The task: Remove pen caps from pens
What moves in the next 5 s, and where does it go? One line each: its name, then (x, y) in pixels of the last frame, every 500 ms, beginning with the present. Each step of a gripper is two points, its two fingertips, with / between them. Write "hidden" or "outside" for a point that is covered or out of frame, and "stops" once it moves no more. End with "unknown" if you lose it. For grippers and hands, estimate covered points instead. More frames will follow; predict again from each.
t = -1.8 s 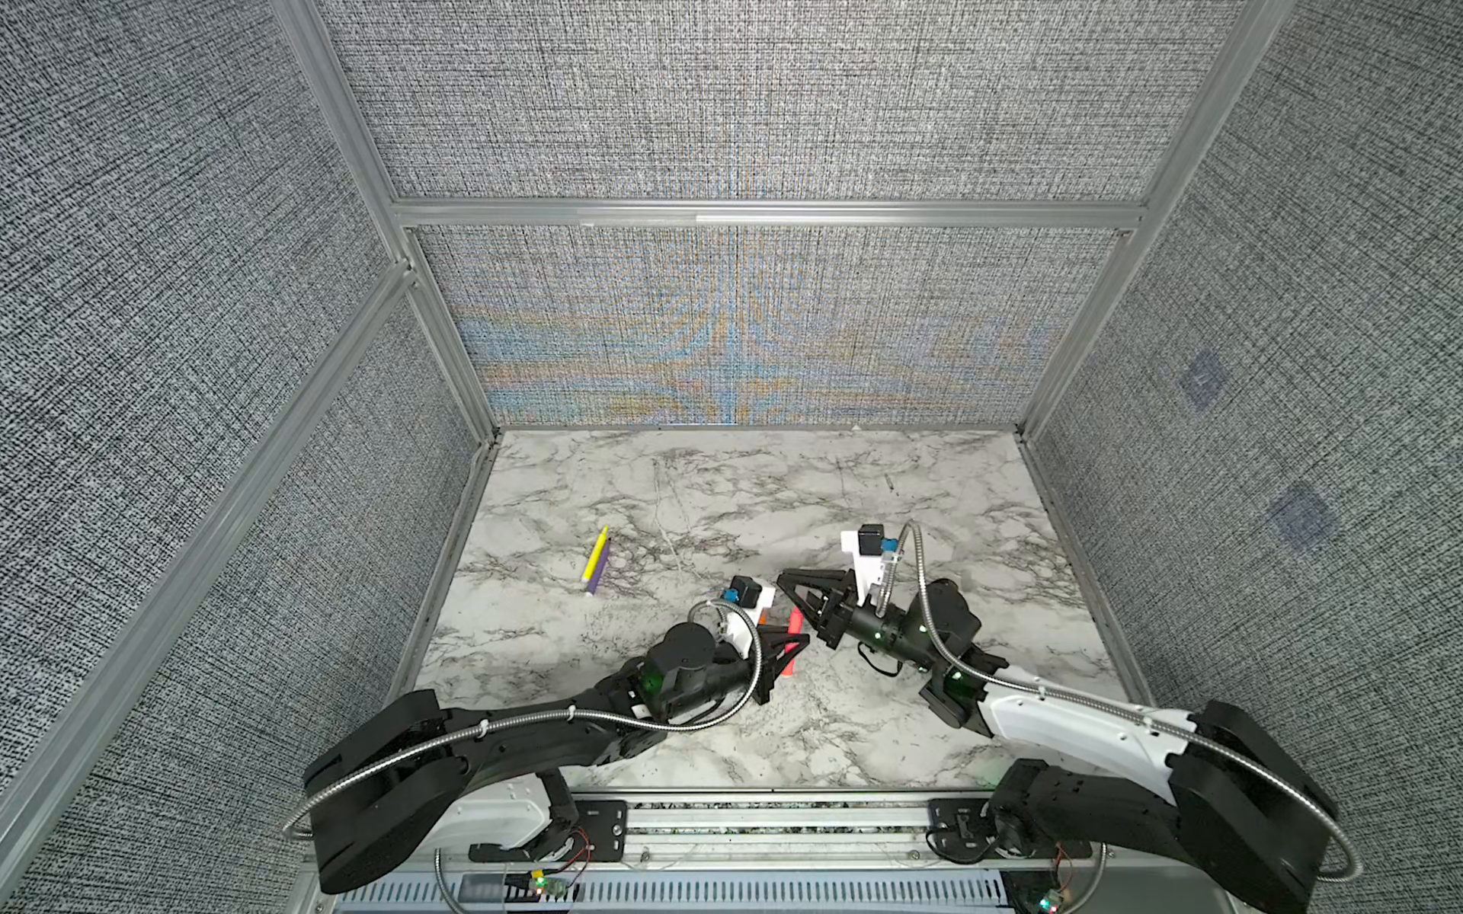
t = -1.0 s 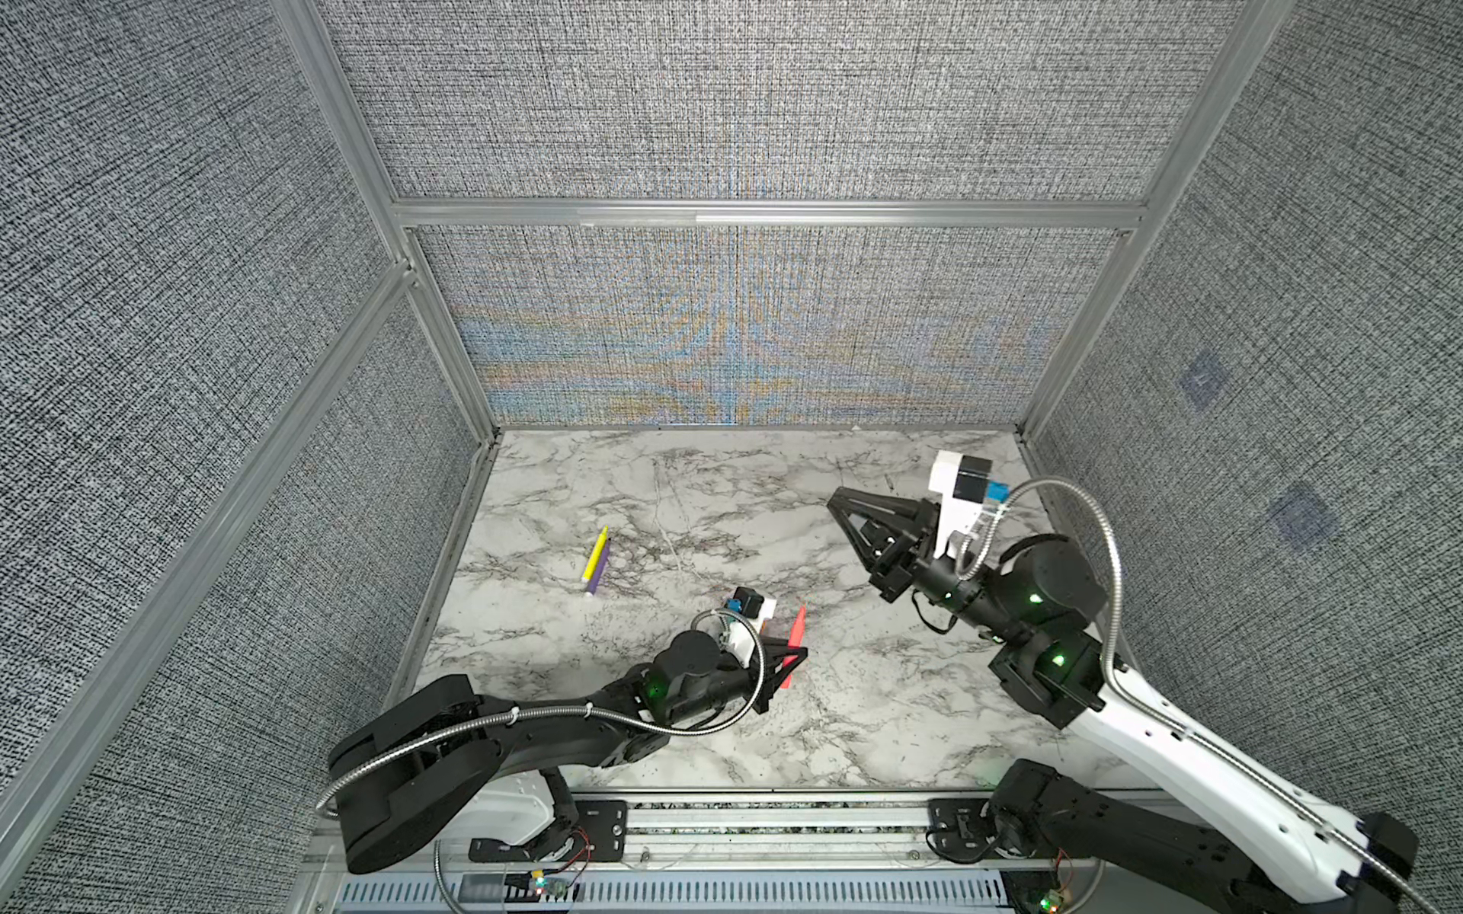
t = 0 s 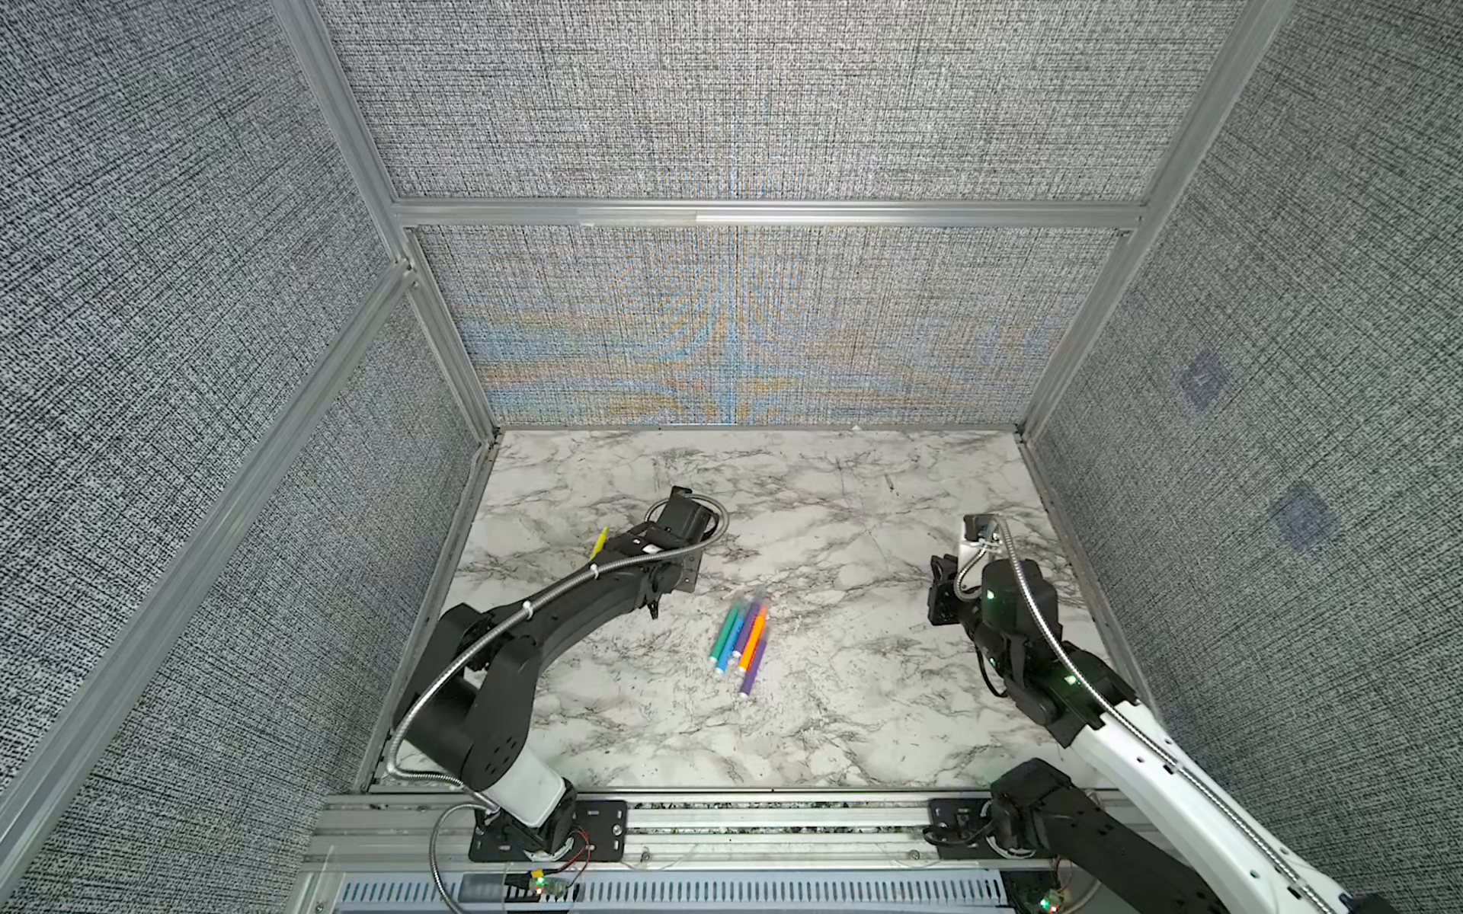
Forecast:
left gripper: (674, 560)/(686, 562) (641, 566)/(652, 568) (620, 572)/(632, 574) (606, 572)/(623, 574) (633, 564)/(653, 566) (656, 559)/(679, 561) (674, 574)/(696, 577) (697, 593)/(718, 597) (731, 649)/(753, 656) (744, 664)/(765, 671) (747, 665)/(763, 670)
right gripper: (933, 564)/(944, 560) (926, 571)/(937, 567) (925, 572)/(937, 567) (920, 570)/(935, 566) (914, 553)/(934, 548) (909, 544)/(932, 539) (908, 551)/(931, 547) (910, 549)/(932, 544) stops

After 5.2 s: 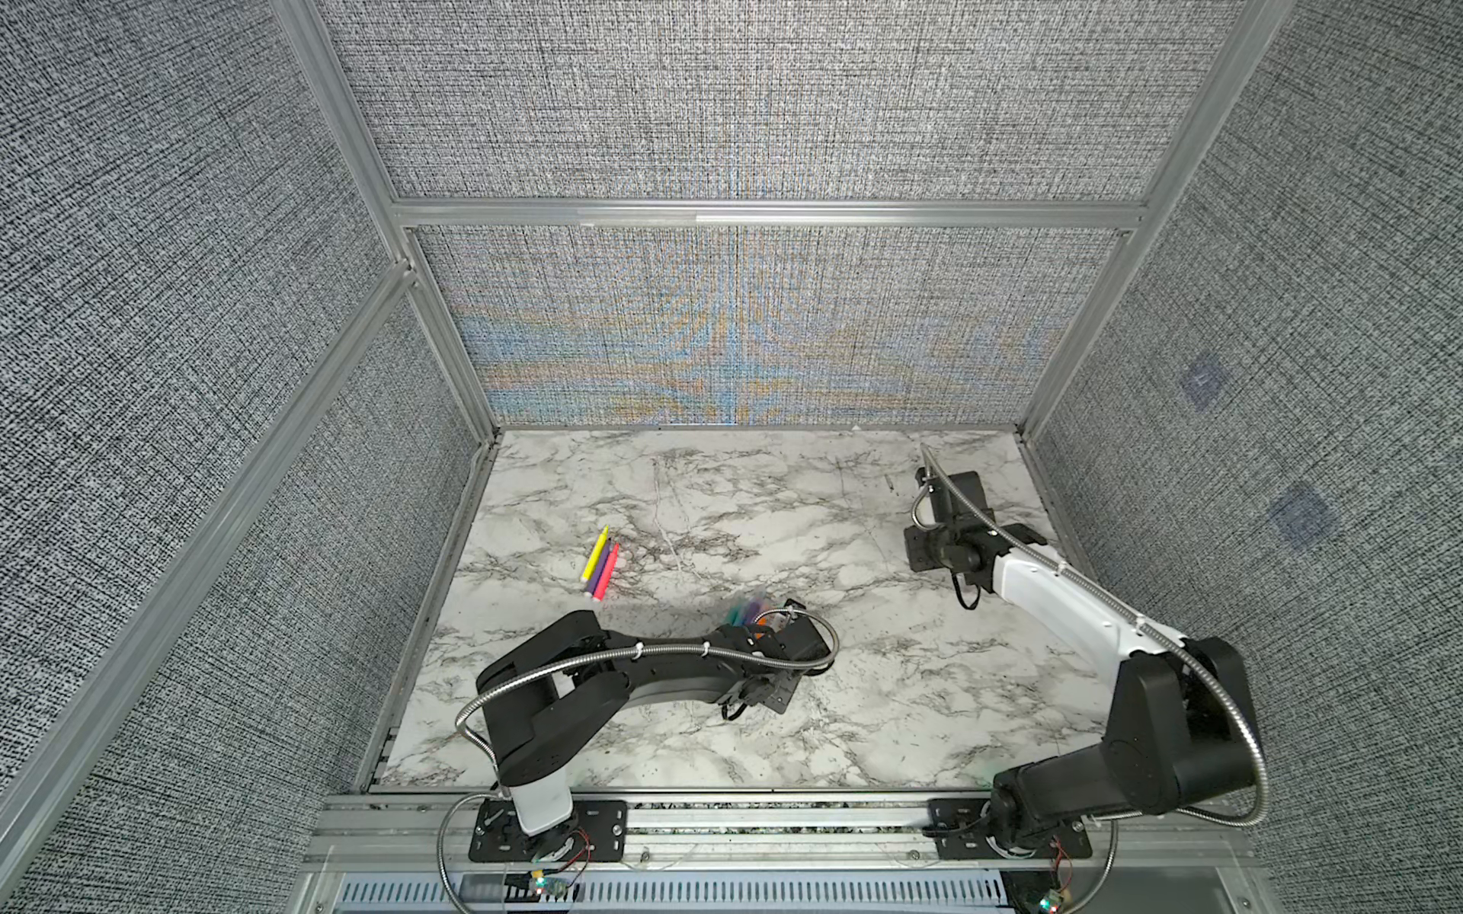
purple pen: hidden hidden hidden hidden (777, 658) (775, 658) (769, 660) (771, 657) (772, 660) (752, 632) (734, 592)
left gripper: (747, 665)/(761, 670) (750, 665)/(762, 669) (758, 662)/(769, 668) (766, 660)/(777, 666) (772, 658)/(784, 665) (771, 658)/(782, 665) (767, 657)/(782, 663) (768, 651)/(783, 656) (768, 655)/(783, 660) (750, 629)/(763, 633) (695, 578)/(708, 580)
right gripper: (912, 539)/(935, 535) (909, 543)/(932, 536) (862, 564)/(881, 554) (816, 584)/(831, 572) (772, 603)/(783, 590) (765, 601)/(774, 592) (752, 608)/(759, 597) (752, 607)/(759, 597) (760, 573)/(769, 563) (804, 525)/(817, 515) (879, 542)/(892, 535)

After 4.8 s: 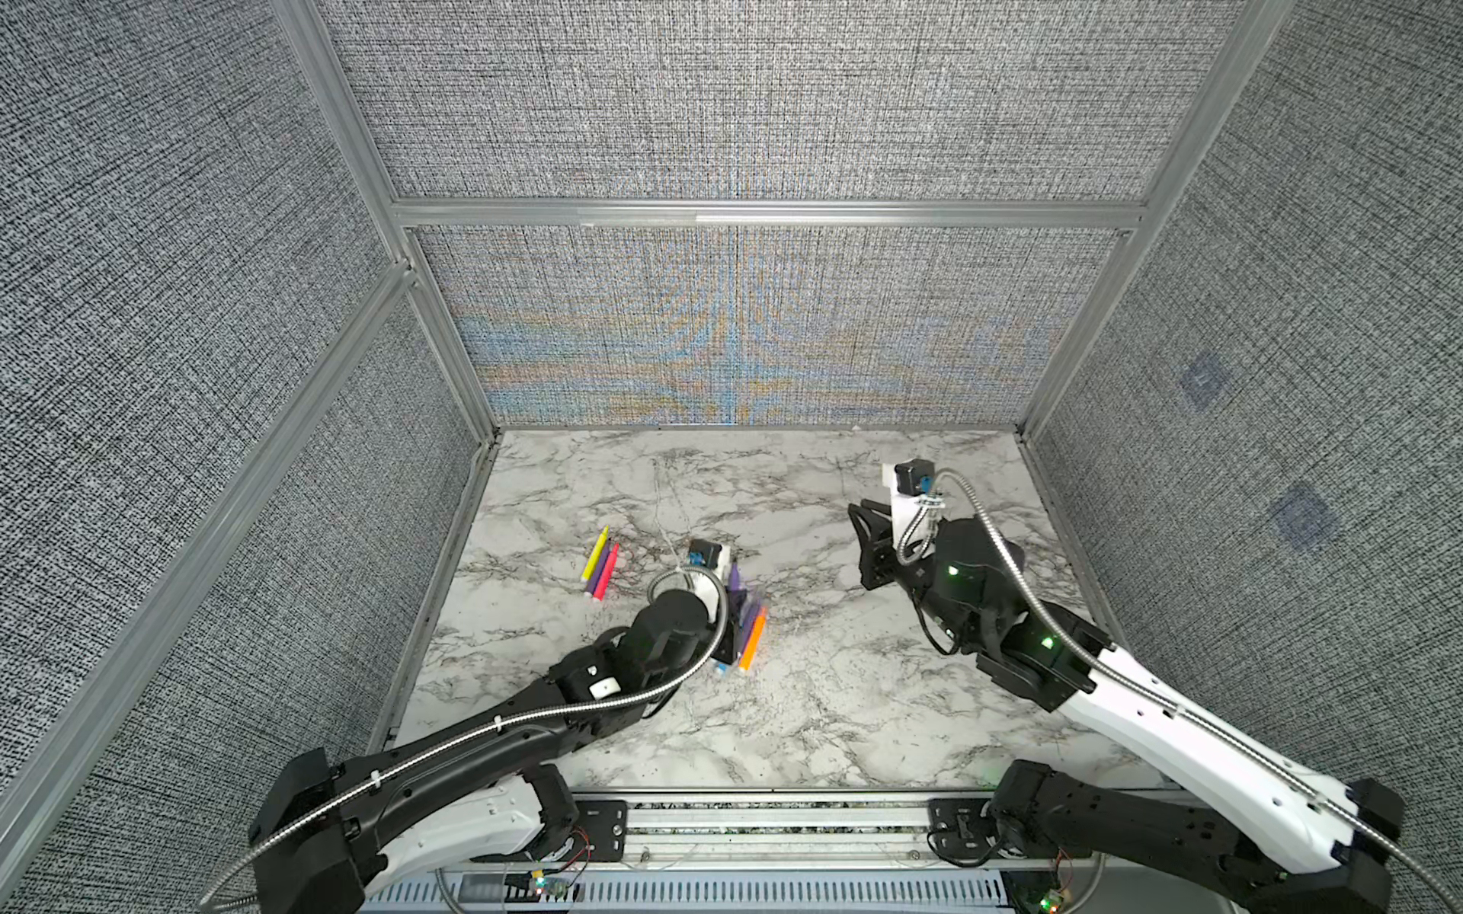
purple pen: (734, 592) hidden (631, 583) (622, 583) (622, 587) (622, 587) (622, 587) hidden hidden (622, 587) (622, 587)
left gripper: (731, 592)/(745, 594) (654, 562)/(665, 564) (626, 580)/(638, 583) (617, 583)/(629, 585) (613, 579)/(634, 581) (613, 548)/(638, 551) (638, 553)/(661, 558) (647, 555)/(670, 560) (658, 572)/(681, 577) (702, 603)/(725, 609) (737, 628)/(760, 635)
right gripper: (848, 510)/(862, 500) (914, 578)/(926, 574) (905, 587)/(917, 583) (905, 587)/(917, 583) (906, 582)/(921, 577) (921, 555)/(942, 551) (898, 546)/(921, 542) (896, 551)/(919, 546) (898, 551)/(921, 546) (894, 543)/(915, 537) (887, 544)/(908, 535)

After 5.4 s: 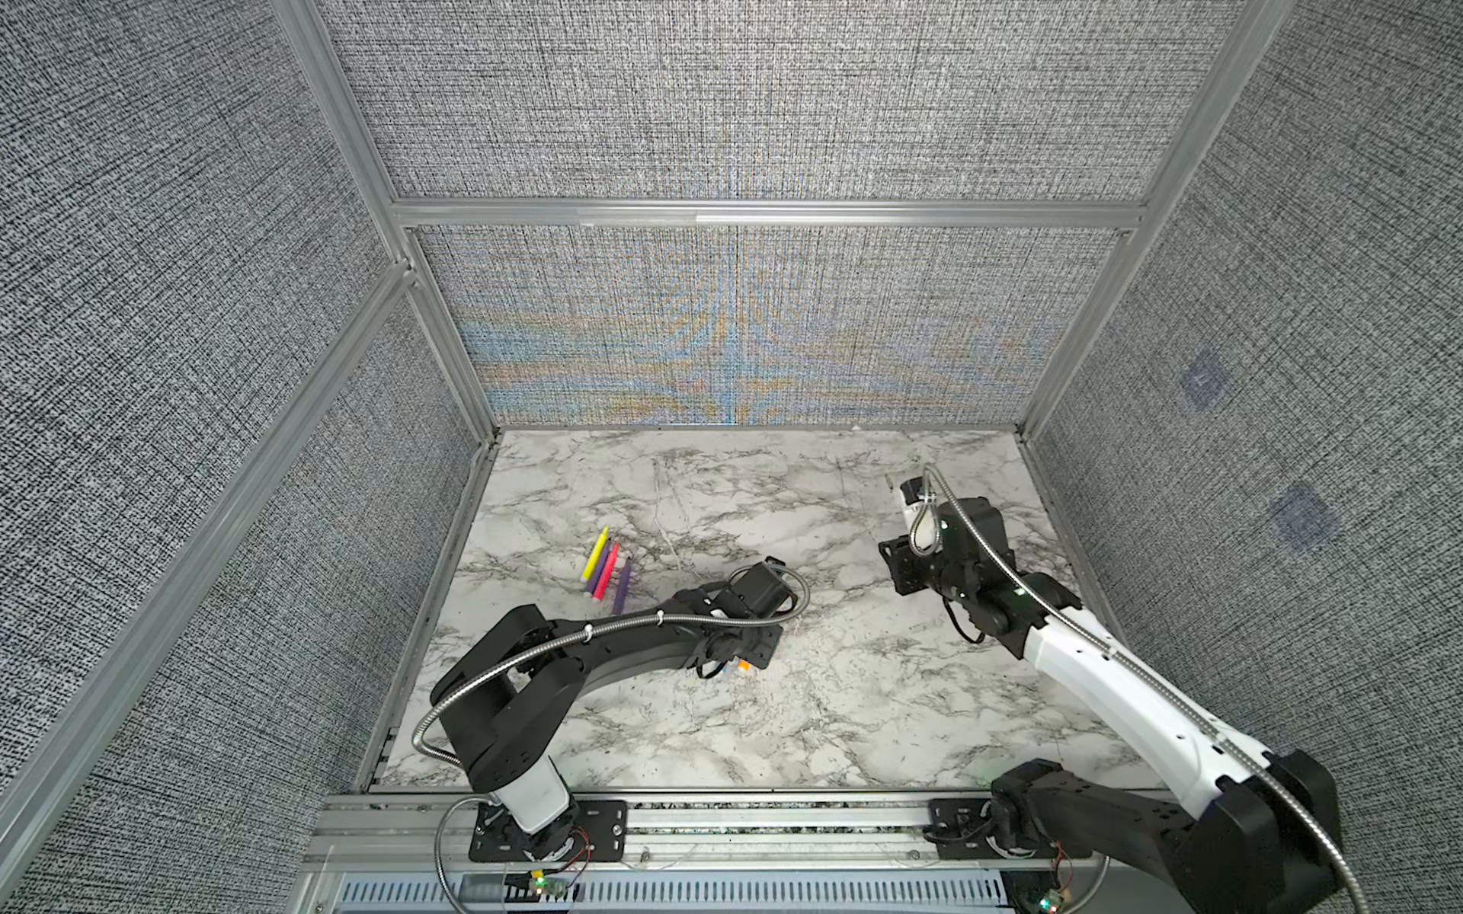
orange pen: (752, 640) (752, 640) (752, 640) (756, 640) (784, 629) (794, 639) stops
left gripper: (743, 638)/(766, 644) (743, 640)/(766, 644) (747, 640)/(759, 644) (752, 640)/(763, 644) (778, 631)/(789, 638) (792, 636)/(801, 645) (806, 641)/(812, 652) stops
right gripper: (878, 546)/(901, 537) (878, 546)/(901, 537) (878, 546)/(901, 537) (880, 546)/(901, 537) (857, 585)/(873, 573) (837, 595)/(853, 582) (818, 604)/(834, 588) (811, 602)/(824, 588) (807, 599)/(817, 585) (803, 595)/(811, 583) (837, 554)/(847, 542)

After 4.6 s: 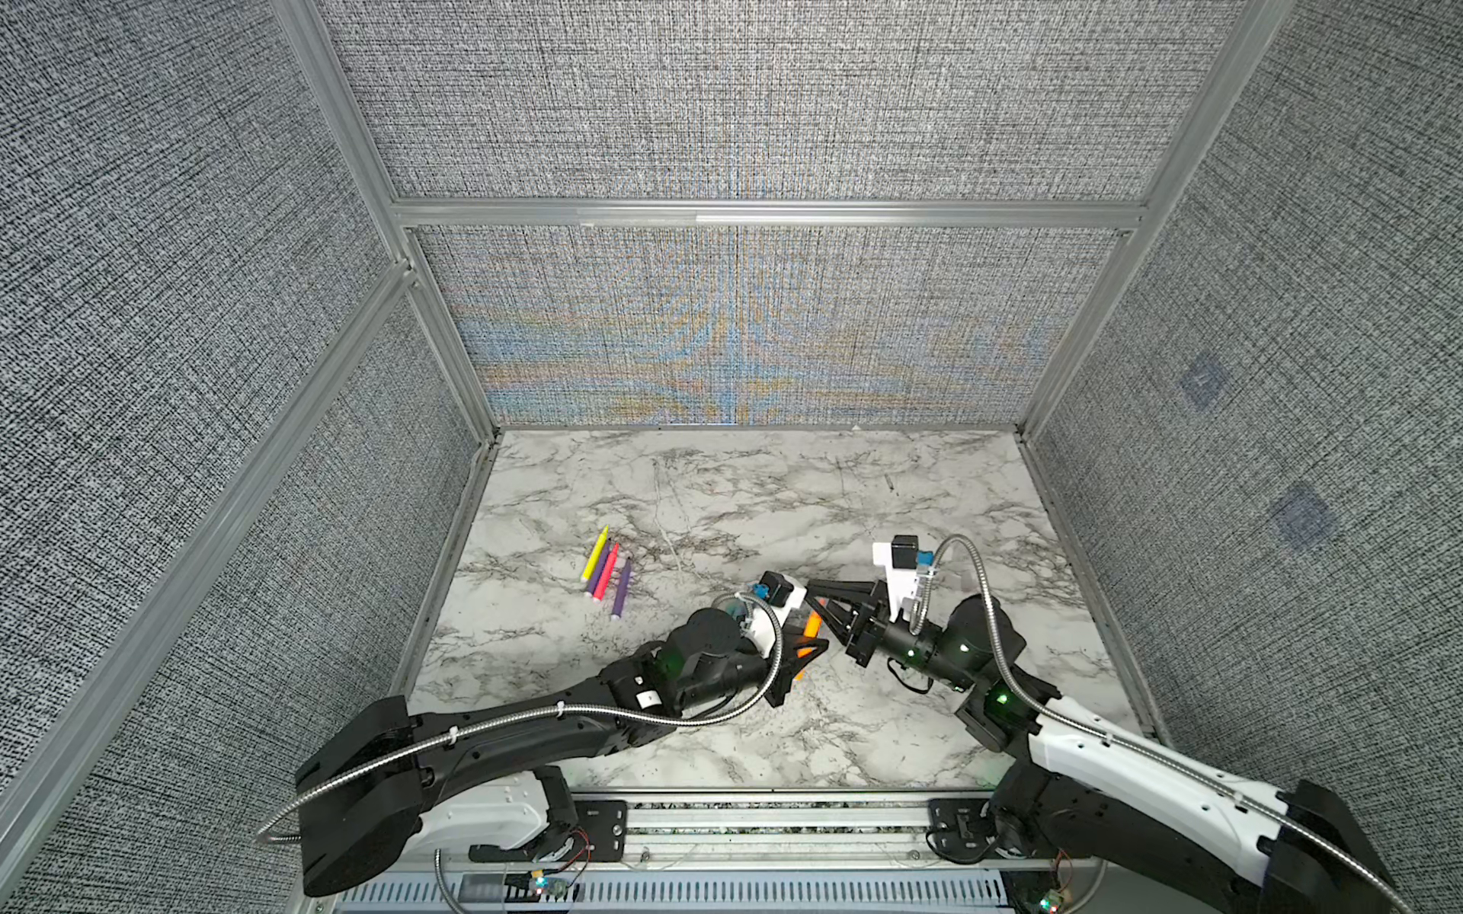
orange pen: (807, 642) (799, 642) (784, 635) hidden (664, 570) (654, 579) (649, 586) (649, 589) (649, 592) hidden (649, 592)
left gripper: (823, 640)/(823, 651) (811, 646)/(813, 657) (778, 634)/(785, 642) (688, 577)/(700, 579) (659, 570)/(671, 572) (649, 579)/(661, 581) (646, 581)/(659, 584) (650, 569)/(667, 573) (658, 562)/(681, 567) (693, 596)/(713, 601) (713, 617)/(734, 624)
right gripper: (802, 594)/(809, 583) (846, 545)/(857, 531) (906, 505)/(920, 495) (913, 526)/(925, 521) (920, 548)/(931, 543) (911, 570)/(923, 565) (909, 571)/(922, 566) (906, 570)/(923, 564) (896, 564)/(917, 558) (869, 546)/(892, 539) (864, 558)/(887, 551)

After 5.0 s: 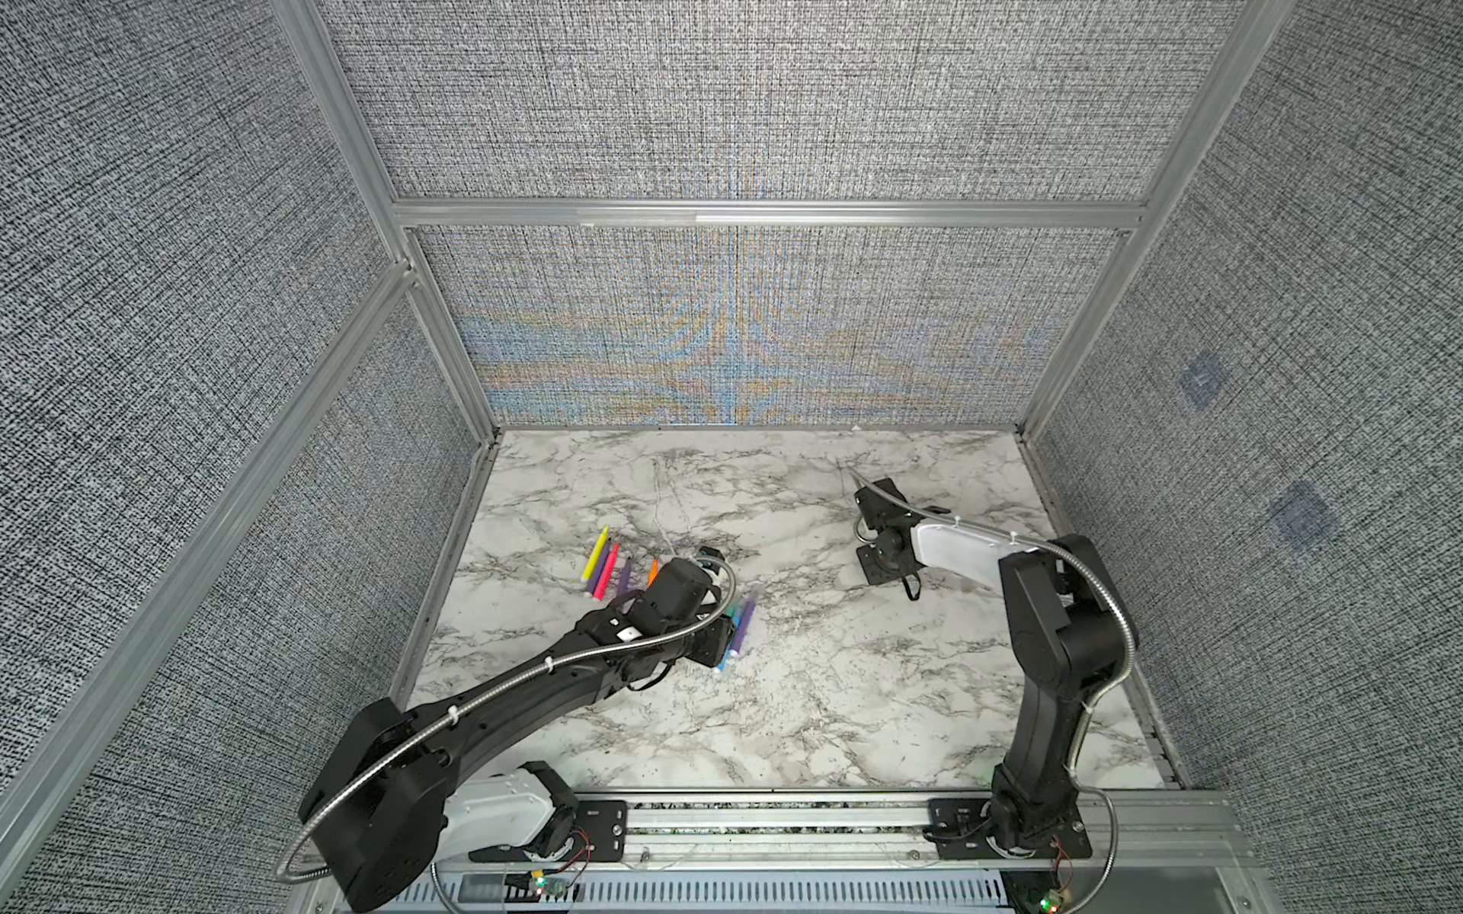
light purple pen: (743, 628) hidden hidden hidden hidden hidden (782, 640) (807, 640) stops
left gripper: (713, 617)/(734, 624) (726, 622)/(746, 629) (734, 626)/(754, 633) (734, 626)/(752, 633) (738, 626)/(750, 631) (745, 626)/(756, 631) (777, 639)/(789, 646) (805, 640)/(812, 649) (806, 637)/(813, 646) (814, 628)/(819, 638) (823, 624)/(825, 633)
right gripper: (864, 558)/(887, 551) (868, 555)/(891, 548) (872, 550)/(895, 543) (875, 548)/(898, 542) (875, 544)/(898, 537) (875, 542)/(898, 535) (846, 576)/(862, 565) (821, 580)/(839, 571) (806, 580)/(819, 571) (797, 584)/(805, 575) (791, 585)/(798, 574)

